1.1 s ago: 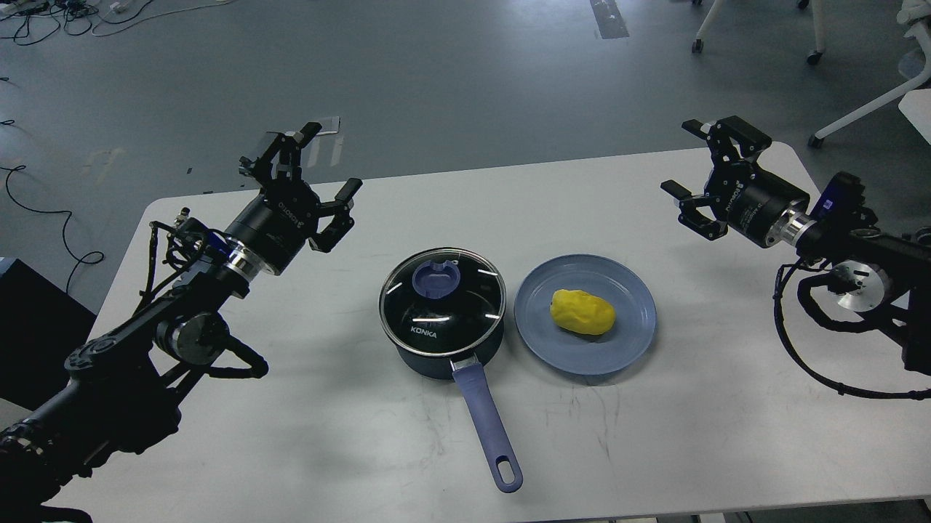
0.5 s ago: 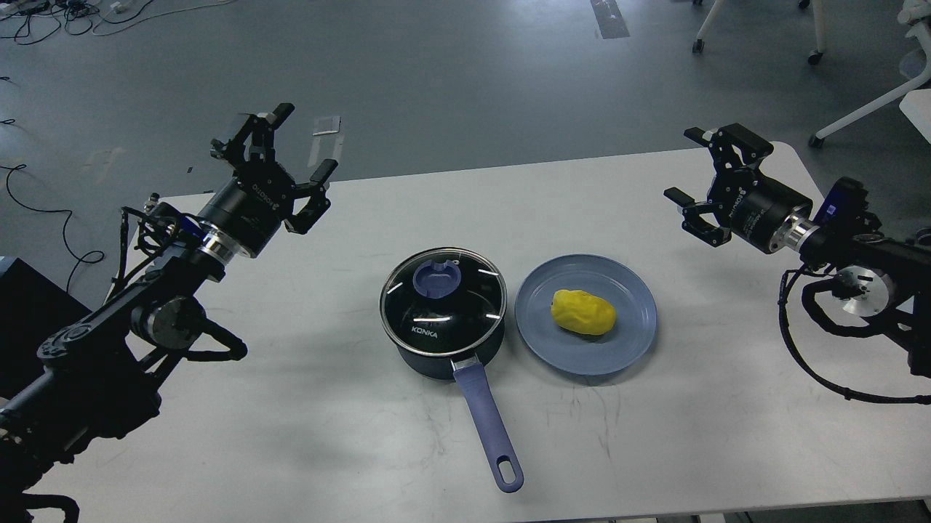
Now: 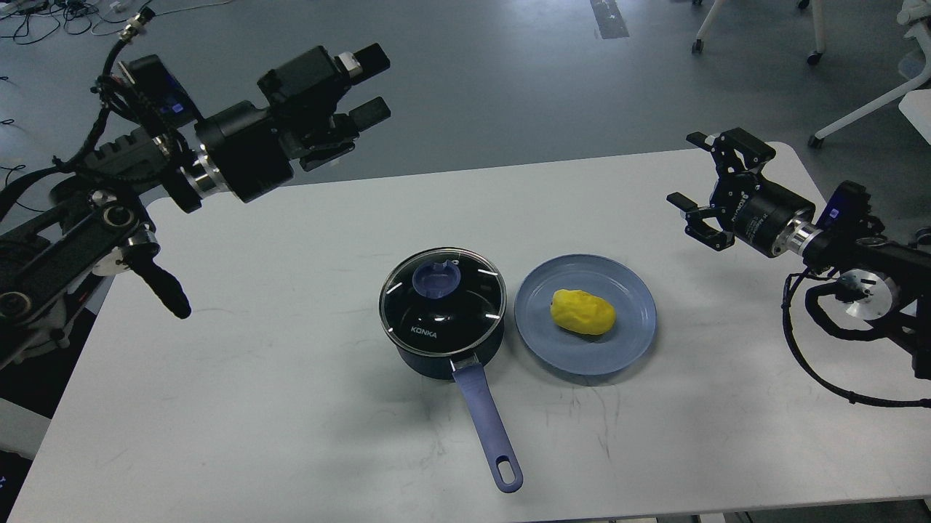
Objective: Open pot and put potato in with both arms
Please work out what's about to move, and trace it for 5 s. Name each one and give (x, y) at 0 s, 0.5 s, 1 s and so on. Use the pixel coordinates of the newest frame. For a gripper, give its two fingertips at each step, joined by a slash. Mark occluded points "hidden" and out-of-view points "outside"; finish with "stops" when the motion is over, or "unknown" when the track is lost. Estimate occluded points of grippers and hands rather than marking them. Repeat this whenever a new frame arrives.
glass lid with blue knob: (442, 301) (442, 301) (442, 301) (442, 297) (416, 278) (296, 271) (267, 327) (272, 339) (276, 346) stops
robot's left gripper: (372, 45)/(381, 98) (491, 255)/(457, 216) (474, 299)/(444, 255) (464, 311)/(441, 278) (455, 279)/(440, 259) (298, 273)/(278, 254) (280, 326)/(257, 308) (286, 340)/(254, 316) (283, 278)/(241, 263) (211, 82)/(234, 143) (209, 105)/(241, 166)
robot's right gripper: (689, 137)/(668, 194) (689, 136)/(668, 193) (691, 137)/(670, 193) (690, 137)/(670, 193) (689, 138)/(668, 195) (689, 137)/(669, 193) (687, 136)/(667, 193) (700, 135)/(679, 192) (707, 126)/(687, 184) (621, 165)/(648, 197) (586, 284)/(626, 259)

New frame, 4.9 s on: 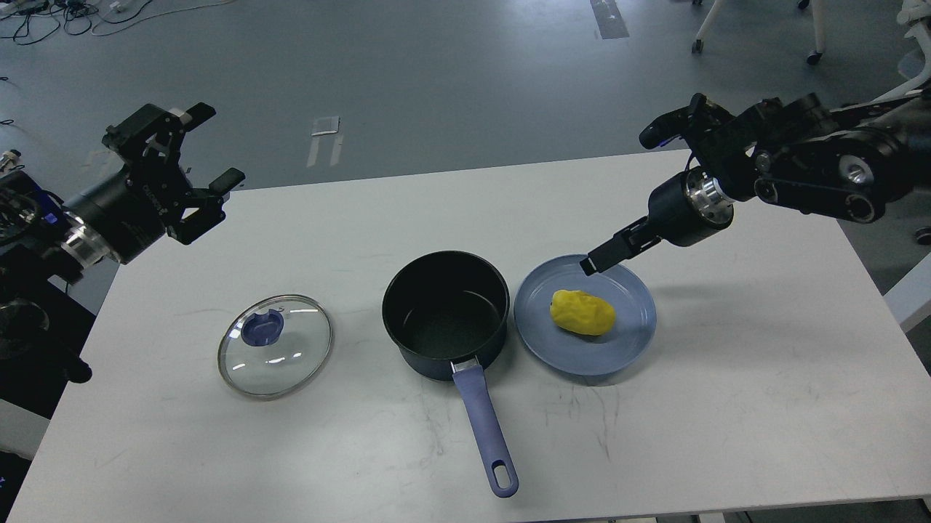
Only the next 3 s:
yellow potato: (583, 312) (583, 313) (573, 311) (507, 292) (450, 278) (454, 298) (460, 319)
robot's left gripper: (206, 105)/(239, 166) (208, 94)/(243, 156) (208, 96)/(243, 158) (207, 89)/(243, 152) (211, 88)/(248, 151) (217, 90)/(253, 152) (220, 85)/(257, 148)
robot's right gripper: (587, 270)/(628, 250) (571, 315)/(603, 279) (575, 320)/(578, 316) (528, 247)/(531, 243) (440, 281)/(460, 272) (442, 269)/(484, 254) (520, 68)/(553, 98)

